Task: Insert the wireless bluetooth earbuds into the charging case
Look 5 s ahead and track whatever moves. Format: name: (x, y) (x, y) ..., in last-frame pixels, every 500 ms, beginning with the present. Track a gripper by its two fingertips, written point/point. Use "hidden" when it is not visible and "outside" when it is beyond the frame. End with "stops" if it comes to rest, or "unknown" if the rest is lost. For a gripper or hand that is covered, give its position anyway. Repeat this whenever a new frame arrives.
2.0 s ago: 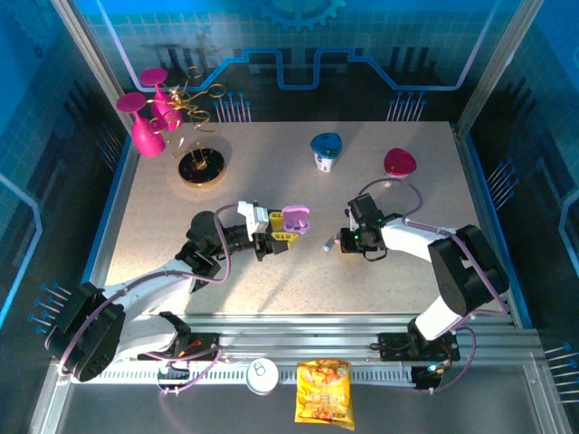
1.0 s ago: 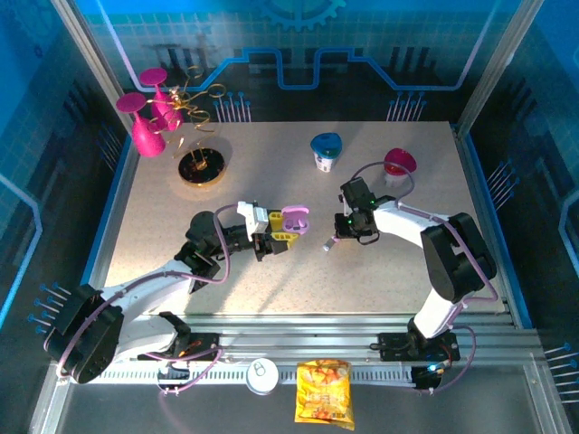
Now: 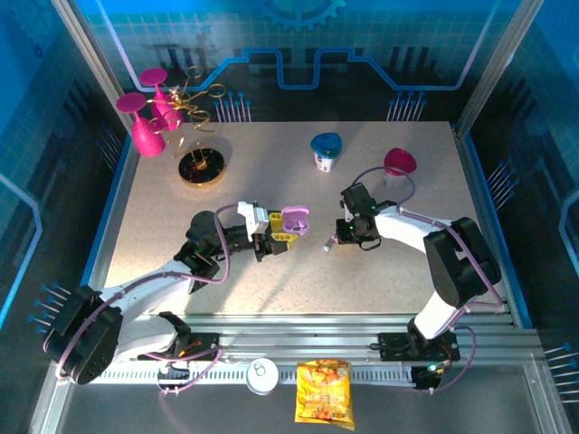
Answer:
robot's right gripper: (343, 237)/(345, 237) (339, 233)/(341, 233) (340, 229)/(342, 229) (341, 242)/(343, 241) (334, 231)/(336, 231) (332, 222)/(339, 222) (325, 233)/(335, 233) (326, 232)/(330, 232) (326, 232)/(330, 232) (333, 230)/(336, 230) (341, 217)/(344, 216)

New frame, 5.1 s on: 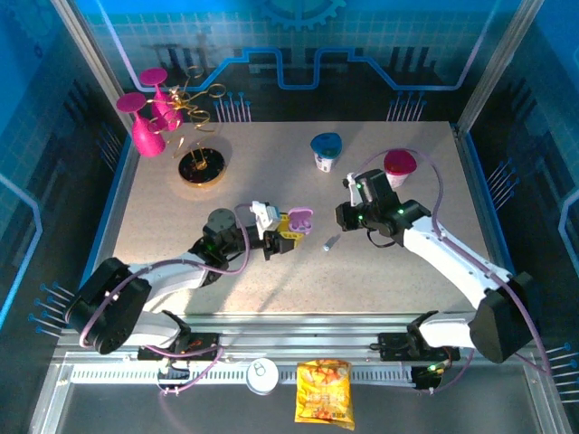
robot's left gripper: (299, 223)/(303, 234) (299, 222)/(303, 232) (298, 218)/(302, 228) (295, 218)/(300, 228) (295, 218)/(299, 228) (295, 223)/(299, 233) (294, 223)/(298, 234) (294, 222)/(297, 233) (292, 217)/(296, 229) (290, 213)/(295, 224) (285, 208)/(300, 239)
robot's right gripper: (340, 214)/(343, 213) (314, 201)/(317, 200) (294, 213)/(297, 212) (290, 216)/(293, 214) (287, 215)/(299, 209) (304, 195)/(317, 190) (300, 206)/(311, 200) (308, 216)/(322, 210) (291, 213)/(299, 218) (294, 214)/(295, 216) (316, 208)/(319, 211)

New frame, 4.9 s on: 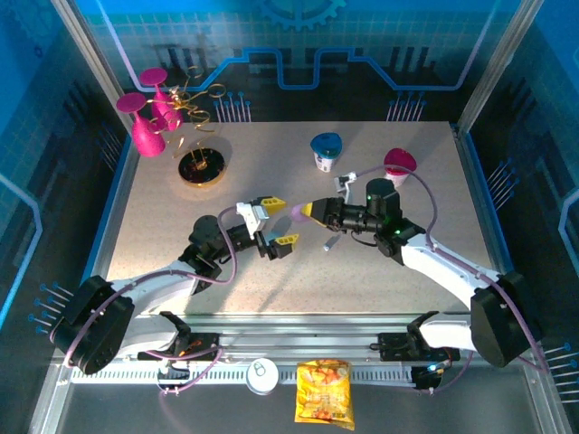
purple charging case: (302, 212) (322, 212) (342, 211) (356, 210) hidden hidden (356, 210) stops
light blue charging case: (271, 241) hidden hidden hidden (271, 241) (274, 241) (294, 244) hidden hidden hidden hidden
robot's left gripper: (286, 205)/(299, 234) (295, 225)/(307, 257) (290, 223)/(304, 254) (249, 224)/(276, 236) (254, 232)/(282, 235) (268, 239)/(293, 237) (290, 242)/(312, 237) (255, 210)/(278, 203) (241, 216)/(266, 212) stops
robot's right gripper: (305, 211)/(307, 213) (345, 208)/(350, 211) (346, 204)/(360, 210) (357, 187)/(380, 193) (347, 207)/(371, 210) (348, 211)/(372, 213) (348, 214)/(371, 216) (319, 236)/(343, 233) (286, 247)/(308, 242) (281, 248)/(300, 242) (285, 249)/(305, 244)

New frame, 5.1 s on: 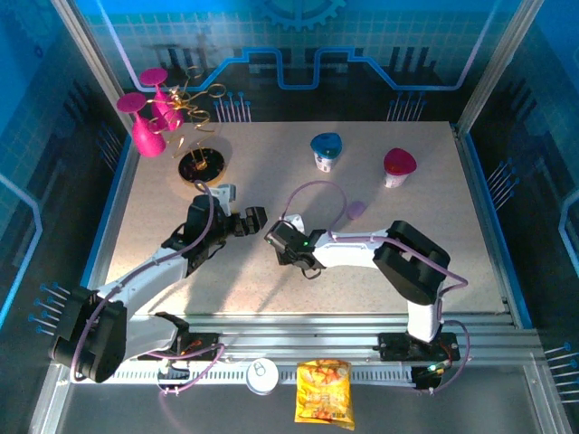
light blue charging case: hidden hidden (305, 223) (308, 229) (311, 231) (308, 236) (303, 242) (303, 244) (304, 245) (307, 244) (309, 243)
robot's left gripper: (238, 213)/(263, 211) (237, 216)/(262, 215) (241, 215)/(265, 216) (267, 208)/(282, 222) (301, 227)/(300, 256) (308, 235)/(302, 262) (308, 238)/(303, 260) (307, 241)/(303, 260) (306, 245)/(303, 257) stops
robot's right gripper: (285, 250)/(304, 246) (289, 248)/(299, 245) (296, 236)/(304, 230) (310, 237)/(313, 229) (311, 241)/(312, 231) (309, 248)/(309, 237) (306, 252)/(306, 242) (306, 254)/(306, 244) (307, 256)/(307, 246) (309, 256)/(309, 241) (312, 255)/(313, 238)

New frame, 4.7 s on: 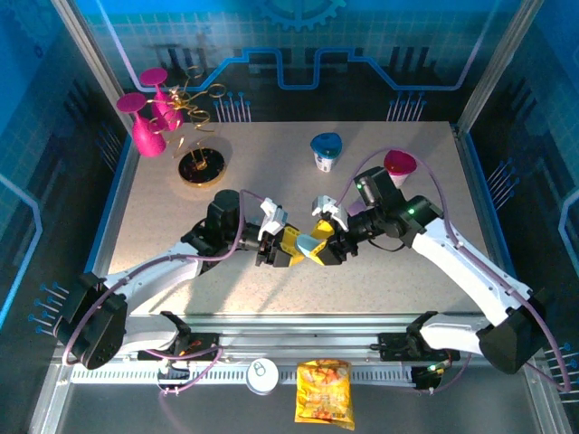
light blue charging case: (308, 244) (309, 243) (309, 241) (309, 237) (312, 234) (310, 245) (308, 247) (307, 248) (307, 248) (310, 241) (311, 227)
robot's left gripper: (307, 245)/(304, 257) (307, 245)/(304, 256) (307, 243)/(305, 254) (308, 237)/(306, 249) (308, 234)/(305, 257) (308, 243)/(304, 266) (307, 241)/(304, 264) (308, 243)/(305, 262) (309, 244)/(308, 257) (308, 236)/(308, 247) (308, 221)/(308, 232)
robot's right gripper: (311, 255)/(312, 239) (311, 254)/(313, 238) (314, 249)/(316, 232) (311, 248)/(311, 238) (313, 246)/(314, 236) (313, 256)/(314, 246) (312, 261)/(313, 252) (311, 260)/(312, 251) (311, 261)/(311, 251) (317, 256)/(319, 234) (314, 241)/(316, 221)

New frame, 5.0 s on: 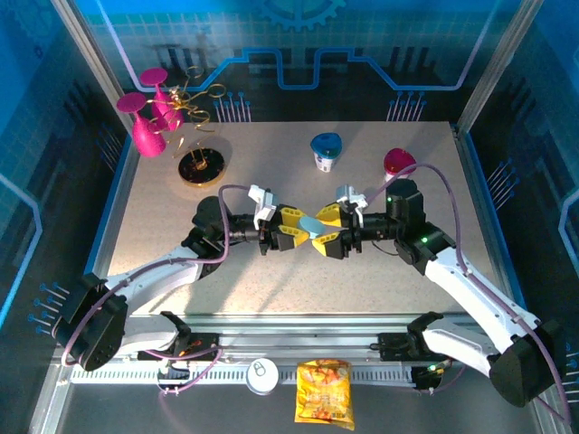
robot's right gripper: (314, 241)/(316, 220) (315, 233)/(315, 225) (316, 235)/(316, 227) (314, 235)/(314, 227) (313, 235)/(314, 227) (313, 234)/(313, 226) (313, 238)/(315, 219) (314, 233)/(319, 210) (313, 235)/(319, 209) (310, 237)/(317, 211) (315, 226)/(325, 201)

